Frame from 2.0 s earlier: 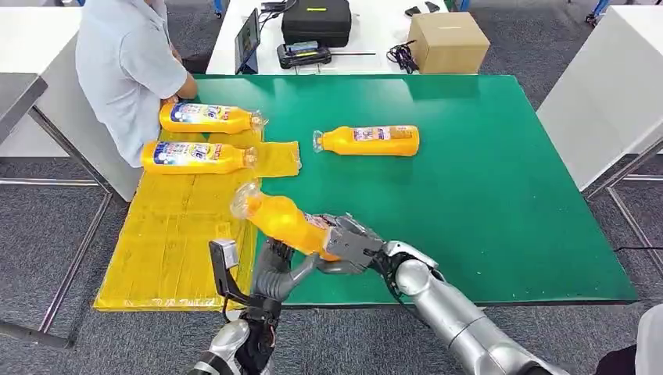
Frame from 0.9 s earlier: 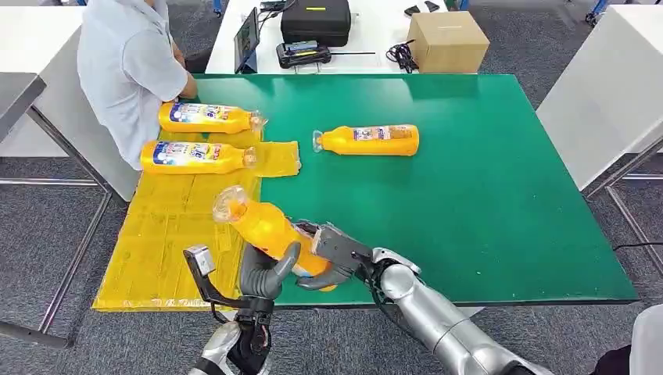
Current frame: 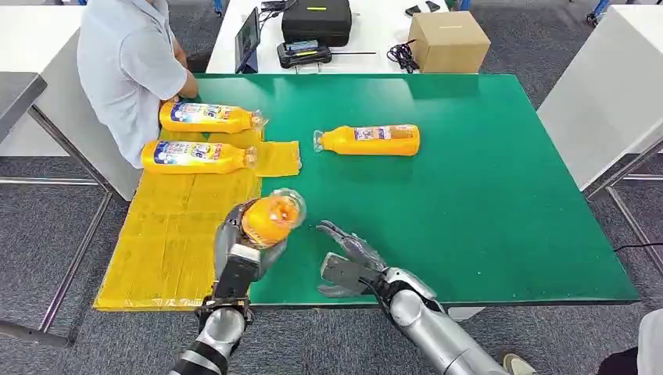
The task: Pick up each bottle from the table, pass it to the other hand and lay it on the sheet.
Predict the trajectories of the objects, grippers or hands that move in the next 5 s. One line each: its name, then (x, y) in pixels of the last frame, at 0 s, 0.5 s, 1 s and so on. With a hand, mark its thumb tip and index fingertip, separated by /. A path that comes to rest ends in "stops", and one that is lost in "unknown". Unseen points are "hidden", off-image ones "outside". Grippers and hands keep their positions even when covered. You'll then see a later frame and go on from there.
orange detergent bottle: (264, 223) (215, 216) (209, 221) (209, 219) (209, 216) (208, 215) (208, 215) (208, 215) (207, 212) (197, 188) (196, 178)
orange detergent bottle: (369, 141) (369, 141) (369, 141) (369, 141) (369, 141) (370, 142) (376, 162) (380, 221) stops
left robot hand: (284, 239)/(247, 203) (233, 228)/(226, 192) (230, 232)/(226, 197) (232, 228)/(230, 192) (237, 228)/(238, 189) (256, 250)/(256, 197) (268, 242)/(217, 189) (254, 241)/(187, 189) (261, 244)/(196, 189) (265, 244)/(200, 189) (272, 245)/(211, 187)
right robot hand: (318, 288)/(315, 225) (314, 285)/(311, 222) (309, 286)/(306, 221) (310, 283)/(307, 218) (313, 279)/(312, 213) (338, 264)/(350, 198) (389, 247)/(397, 189) (397, 249)/(404, 193) (395, 246)/(401, 195) (393, 244)/(402, 191) (395, 239)/(398, 188)
human hand on the left: outside outside outside outside outside (272, 42)/(277, 54) (348, 153)/(339, 174) (342, 211)/(328, 228) (248, 184)/(249, 214) (224, 167)/(227, 189) (222, 149)/(224, 175)
middle human hand: (177, 97)/(169, 104) (174, 98)/(163, 109) (169, 100)/(157, 113) (170, 102)/(158, 114) (171, 102)/(160, 115) (174, 100)/(162, 112) (170, 103)/(159, 115) outside (173, 98)/(160, 110) stops

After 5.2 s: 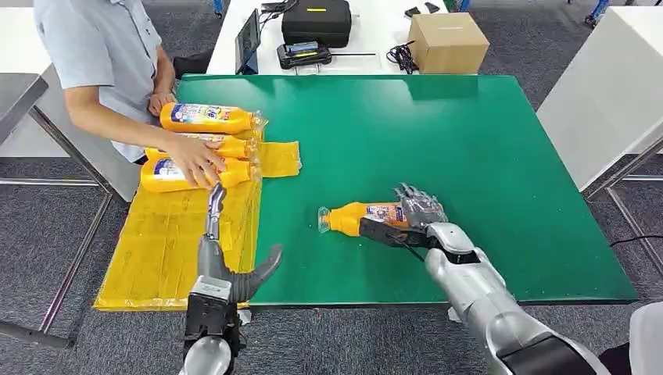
orange detergent bottle: (383, 219) (387, 217) (373, 213) (324, 216) (287, 224) (277, 233) (273, 231) (263, 224) (250, 219) (223, 224) (202, 227)
left robot hand: (278, 247)/(221, 185) (290, 250)/(236, 188) (297, 251)/(253, 201) (310, 255)/(272, 213) (316, 255)/(276, 217) (307, 248)/(264, 214) (299, 246)/(257, 212) (283, 243)/(247, 203) (266, 240)/(238, 196) (242, 238)/(231, 200) (224, 236)/(225, 202)
right robot hand: (397, 237)/(395, 189) (401, 239)/(398, 195) (385, 243)/(387, 202) (343, 255)/(341, 208) (313, 268)/(306, 215) (303, 276)/(293, 217) (301, 281)/(288, 213) (304, 289)/(294, 223) (306, 295)/(299, 231) stops
human hand on the left: (223, 144)/(226, 169) (177, 83)/(175, 94) outside outside outside outside outside outside (168, 89)/(173, 98) (169, 95)/(174, 102) (170, 99)/(175, 106)
middle human hand: (175, 99)/(162, 112) outside (173, 105)/(160, 116) (172, 103)/(160, 115) (172, 101)/(160, 113) (172, 100)/(159, 113) (170, 100)/(158, 113) (171, 95)/(162, 107) (174, 91)/(166, 103) (177, 92)/(170, 103) (179, 92)/(173, 103)

